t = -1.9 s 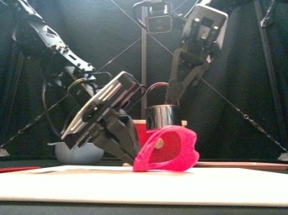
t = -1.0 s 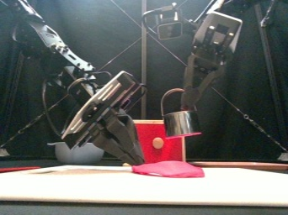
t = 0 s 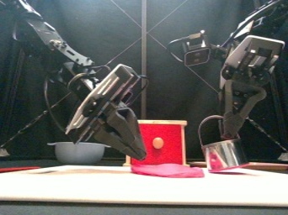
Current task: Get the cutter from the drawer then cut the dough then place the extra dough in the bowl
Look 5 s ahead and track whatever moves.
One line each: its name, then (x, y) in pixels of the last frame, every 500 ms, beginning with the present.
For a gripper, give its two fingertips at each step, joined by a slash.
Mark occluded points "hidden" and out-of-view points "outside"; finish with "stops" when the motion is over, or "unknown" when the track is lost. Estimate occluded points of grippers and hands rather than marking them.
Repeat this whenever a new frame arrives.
round metal cutter with handle: (224, 149) (228, 152) (230, 154) stops
pink dough ring: (167, 171) (167, 171) (167, 171) (167, 171) (167, 171) (167, 171) (167, 171) (167, 171) (167, 172) (165, 172) (160, 171)
robot's left gripper: (135, 143)/(146, 131) (136, 141)/(146, 130) (140, 127)/(148, 115) (130, 140)/(144, 121) (136, 148)/(153, 127) (140, 154)/(154, 138) (142, 160)/(152, 151) (137, 163)/(143, 159) (140, 165)/(146, 162) (140, 165)/(144, 163) (141, 155)/(145, 151)
robot's right gripper: (226, 124)/(222, 129) (229, 123)/(222, 132) (222, 96)/(214, 109) (238, 92)/(224, 104) (241, 97)/(226, 108) stops

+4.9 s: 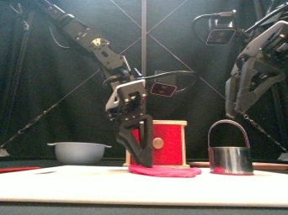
pink dough ring: (164, 171) (146, 170) (141, 155) (129, 139) (113, 125) (86, 121) (81, 131) (84, 133) (86, 132) (85, 127) (83, 124)
robot's left gripper: (141, 159)/(145, 156) (130, 150)/(132, 147) (135, 123)/(137, 117) (128, 109)/(130, 104) (113, 96)/(114, 92) (88, 95)/(90, 92) (85, 107)/(89, 102) (82, 112)/(87, 107) (80, 117)/(91, 106) (78, 113)/(90, 100) (75, 113)/(89, 97)
robot's right gripper: (242, 98)/(228, 109) (243, 100)/(228, 110) (245, 101)/(230, 111) (247, 102)/(232, 113) (248, 103)/(233, 114) (243, 104)/(230, 115) (240, 105)/(228, 115) stops

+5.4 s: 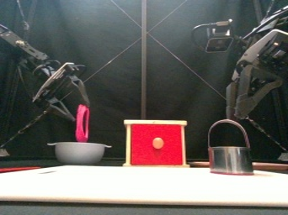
robot's left gripper: (75, 113)/(88, 98) (75, 113)/(89, 97) (79, 101)/(89, 86) (85, 84)/(87, 68) (86, 75)/(80, 56) (80, 83)/(71, 69) (70, 96)/(56, 90) (51, 110)/(35, 109) (47, 113)/(31, 115) (39, 113)/(25, 114) (36, 116)/(22, 116)
robot's right gripper: (239, 105)/(227, 115) (239, 104)/(227, 114) (239, 105)/(227, 115) (234, 100)/(222, 110) (230, 96)/(218, 106) (231, 99)/(218, 108) (248, 121)/(233, 125) (269, 145)/(251, 143) (275, 132)/(260, 132) (283, 121)/(269, 123) (285, 123)/(272, 125)

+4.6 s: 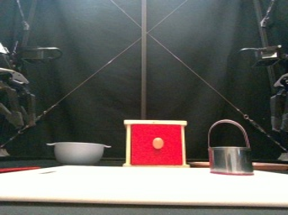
robot's left gripper: (38, 114)/(24, 114) (36, 116)/(21, 117) (33, 123)/(18, 124) (33, 124)/(17, 126) stops

